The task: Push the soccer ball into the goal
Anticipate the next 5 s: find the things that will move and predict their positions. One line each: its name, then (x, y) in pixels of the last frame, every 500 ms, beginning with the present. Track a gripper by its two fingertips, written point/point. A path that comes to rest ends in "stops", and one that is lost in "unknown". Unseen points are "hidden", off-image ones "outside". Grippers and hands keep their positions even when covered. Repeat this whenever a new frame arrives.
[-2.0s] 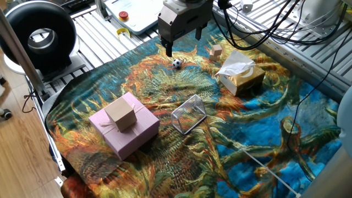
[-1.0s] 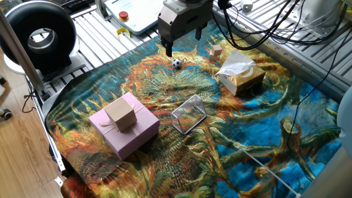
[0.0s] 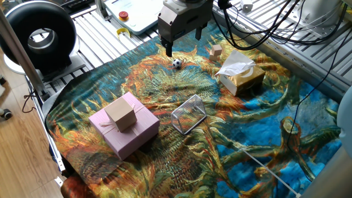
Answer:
gripper: (171, 53)/(198, 39) (185, 53)/(187, 53) (180, 58)/(182, 57) (181, 57)/(183, 57) (204, 57)/(205, 56) (205, 58)/(208, 57) (197, 58)/(200, 57) (198, 56)/(200, 56) (198, 57)/(201, 56) (198, 47)/(200, 46) (198, 49)/(200, 48)

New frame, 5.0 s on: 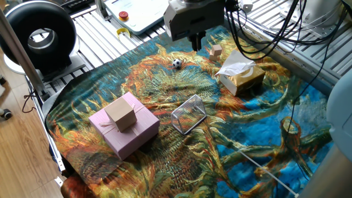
gripper: (198, 48)/(200, 48) (195, 53)/(198, 52) (196, 56)/(198, 55) (196, 57)/(198, 56) (194, 56)/(196, 56) (194, 55)/(197, 55) (197, 53)/(199, 52) (200, 54)/(202, 54) (199, 55)/(202, 54) (199, 55)/(201, 54) (194, 51)/(196, 50)

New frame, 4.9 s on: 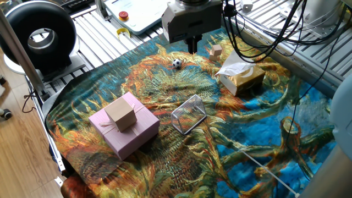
gripper: (194, 52)/(196, 52) (191, 49)/(194, 48) (180, 48)/(183, 48) (178, 47)/(181, 47) (180, 40)/(182, 40) (180, 28)/(182, 27) (180, 16)/(182, 15) (177, 10)/(179, 9) (174, 11)/(175, 11) (173, 11)/(175, 10) (175, 14)/(177, 13)

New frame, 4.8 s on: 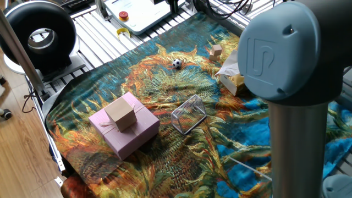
gripper: (175, 13)/(177, 12) (174, 14)/(176, 13) (175, 11)/(177, 10) (175, 12)/(177, 11) (172, 19)/(174, 18) (170, 28)/(172, 27) (170, 38)/(172, 37) (171, 44)/(173, 43) (172, 47)/(173, 46) (171, 50)/(173, 49) (171, 52)/(173, 51)

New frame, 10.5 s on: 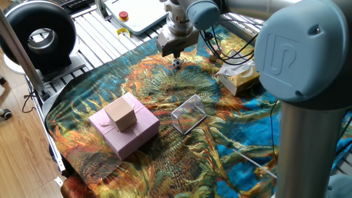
small soccer ball: (177, 64) (178, 66) (179, 67) (179, 67) (179, 67) (177, 69) (180, 71) stops
gripper: (177, 58)/(178, 57) (176, 61)/(177, 61) (177, 63)/(178, 62) (182, 60)/(184, 60) (183, 62)/(184, 61) (181, 64)/(182, 63) (177, 66)/(179, 66) (179, 66)/(180, 65) (183, 64)/(185, 63) (186, 64)/(188, 64) (184, 66)/(185, 66)

